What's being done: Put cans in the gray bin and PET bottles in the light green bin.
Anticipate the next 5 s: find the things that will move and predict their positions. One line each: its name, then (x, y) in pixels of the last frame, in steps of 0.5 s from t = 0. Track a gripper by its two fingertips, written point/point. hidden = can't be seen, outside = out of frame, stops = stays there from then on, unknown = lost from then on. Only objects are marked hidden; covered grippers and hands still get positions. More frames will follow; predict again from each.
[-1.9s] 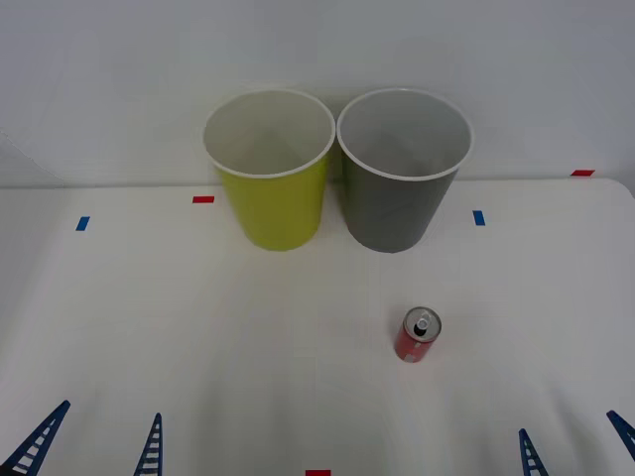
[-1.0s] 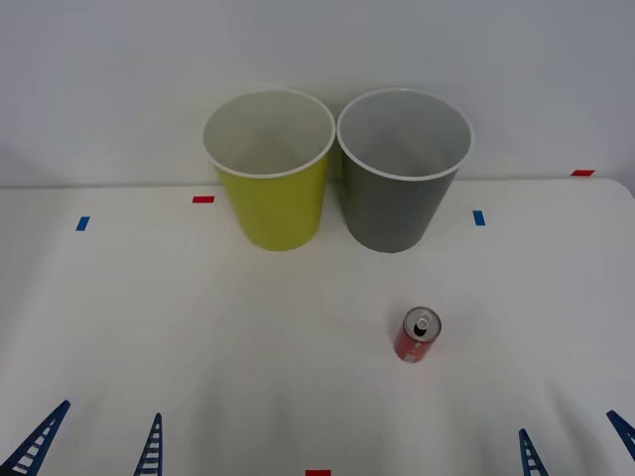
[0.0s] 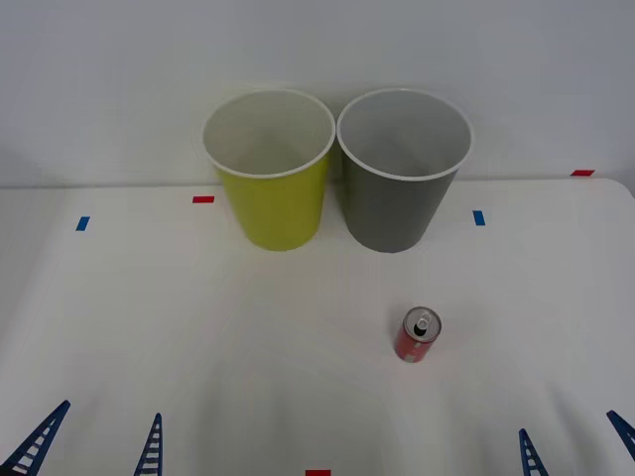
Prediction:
robot's right gripper: (527, 433)/(608, 415) (527, 433)/(608, 415) (527, 433)/(608, 415) (527, 433)/(608, 415) (527, 433)/(608, 415) (526, 439)/(607, 423) (528, 456)/(608, 436) (473, 458)/(539, 418) (429, 393)/(488, 360) (415, 370)/(475, 339) (409, 356)/(468, 327)

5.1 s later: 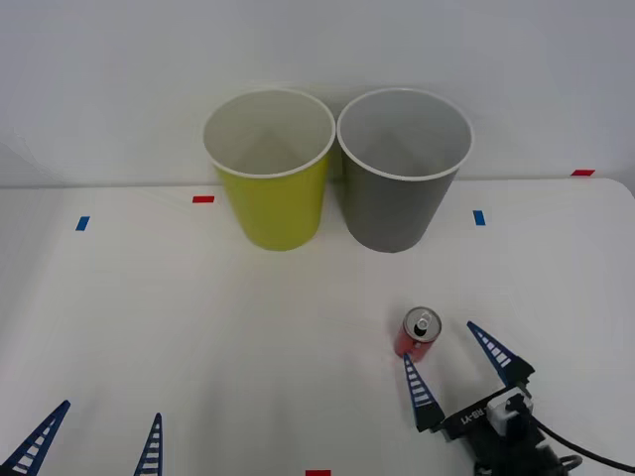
red soda can: (418, 334) (418, 334) (418, 334) (427, 330) (431, 320) (450, 296) (463, 258) (454, 188) (444, 122) (436, 74) (427, 55)
robot's right gripper: (407, 354)/(466, 324) (394, 343)/(451, 314) (388, 327)/(445, 300) (408, 316)/(425, 308) (419, 303)/(421, 302) (439, 272)/(441, 271) (455, 242)/(457, 241) (444, 183)/(447, 182) (426, 89)/(428, 88) (422, 36)/(424, 35) (409, 33)/(411, 33)

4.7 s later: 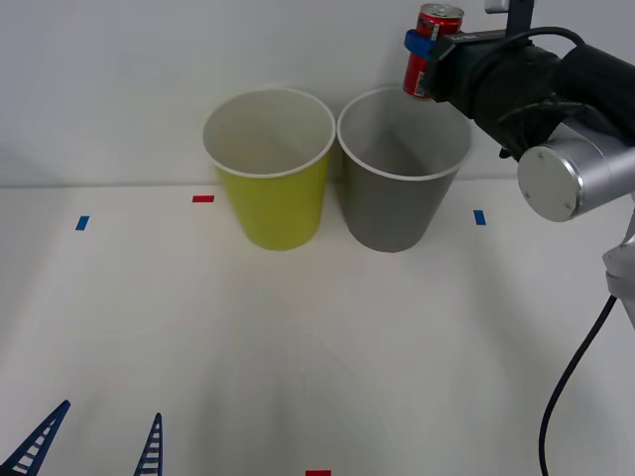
red soda can: (433, 52) (423, 57) (409, 120) (398, 182) hidden hidden hidden hidden hidden hidden hidden
robot's right gripper: (419, 28)/(421, 27) (407, 35)/(409, 35) (384, 40)/(428, 31) (371, 31)/(439, 19) (417, 46)/(493, 28) (457, 163)/(533, 146) (472, 219)/(545, 212) (471, 241)/(542, 231) (477, 309)/(547, 299) (490, 335)/(560, 321) (526, 398)/(608, 381)

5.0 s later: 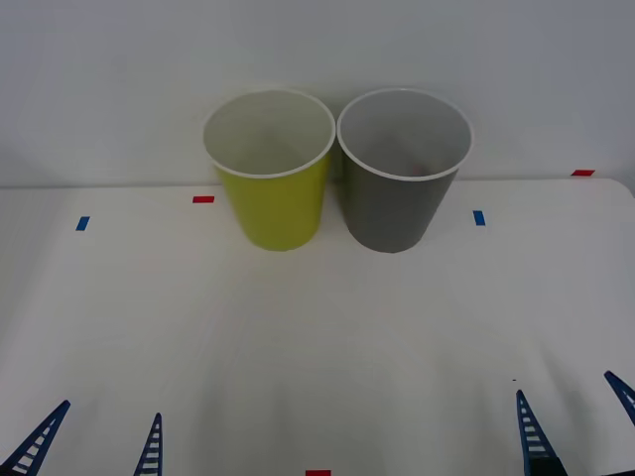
robot's right gripper: (526, 398)/(608, 381) (530, 430)/(615, 416) stops

